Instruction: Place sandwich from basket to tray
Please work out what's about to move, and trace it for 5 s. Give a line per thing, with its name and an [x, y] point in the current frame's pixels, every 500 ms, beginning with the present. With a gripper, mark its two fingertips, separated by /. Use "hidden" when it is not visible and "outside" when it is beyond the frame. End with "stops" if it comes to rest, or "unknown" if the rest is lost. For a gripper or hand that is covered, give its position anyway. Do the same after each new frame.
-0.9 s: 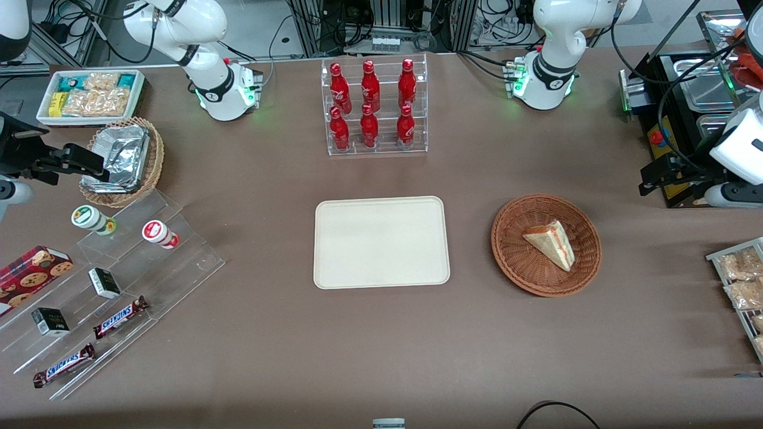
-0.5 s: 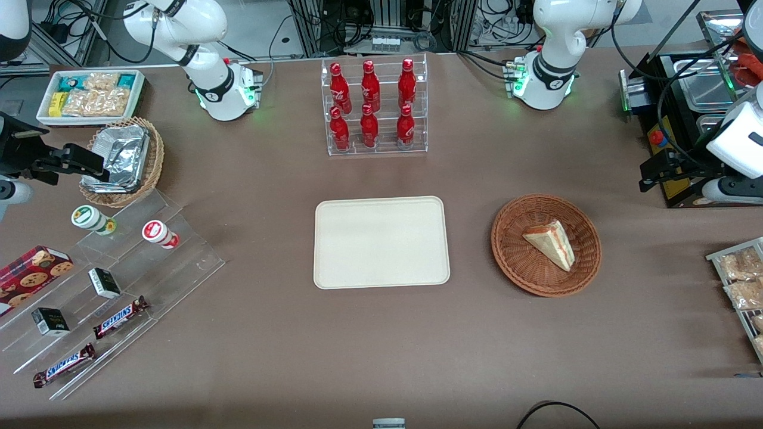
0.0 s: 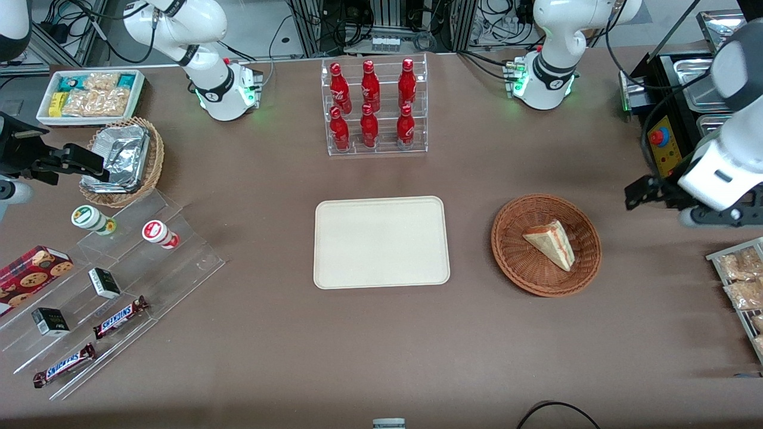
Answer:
triangular sandwich: [551, 243] [551, 243] [551, 243] [551, 243] [551, 243] [553, 247] [556, 254] [483, 256] [422, 249] [397, 248] [380, 245]
gripper: [630, 204]/[677, 204] [586, 239]/[622, 229] [552, 247]/[576, 228] [541, 246]/[564, 226] [540, 245]/[562, 226] [545, 242]/[555, 234] [557, 245]/[563, 241] [476, 240]/[483, 237] [414, 230]/[421, 230] [386, 233]/[392, 233] [380, 233]/[386, 234]

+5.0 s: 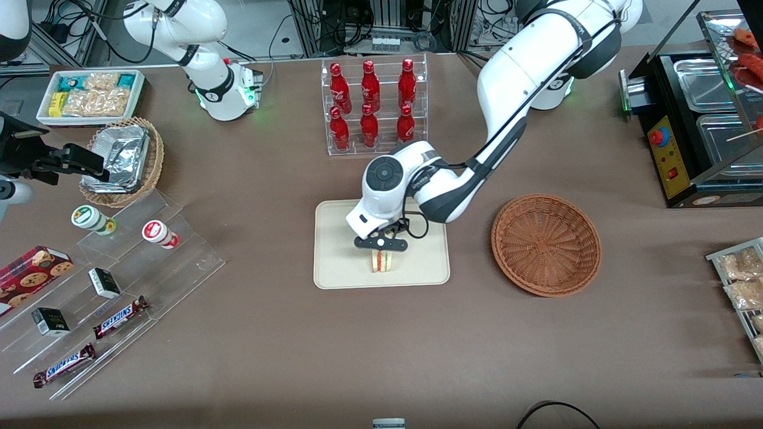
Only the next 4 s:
gripper: [380, 233]/[386, 234] [372, 233]/[390, 233] [382, 244]/[418, 241] [446, 251]/[485, 239] [483, 239]/[524, 226] [547, 211]/[594, 203] [608, 186]/[658, 185] [628, 183]/[678, 183] [633, 180]/[685, 182]

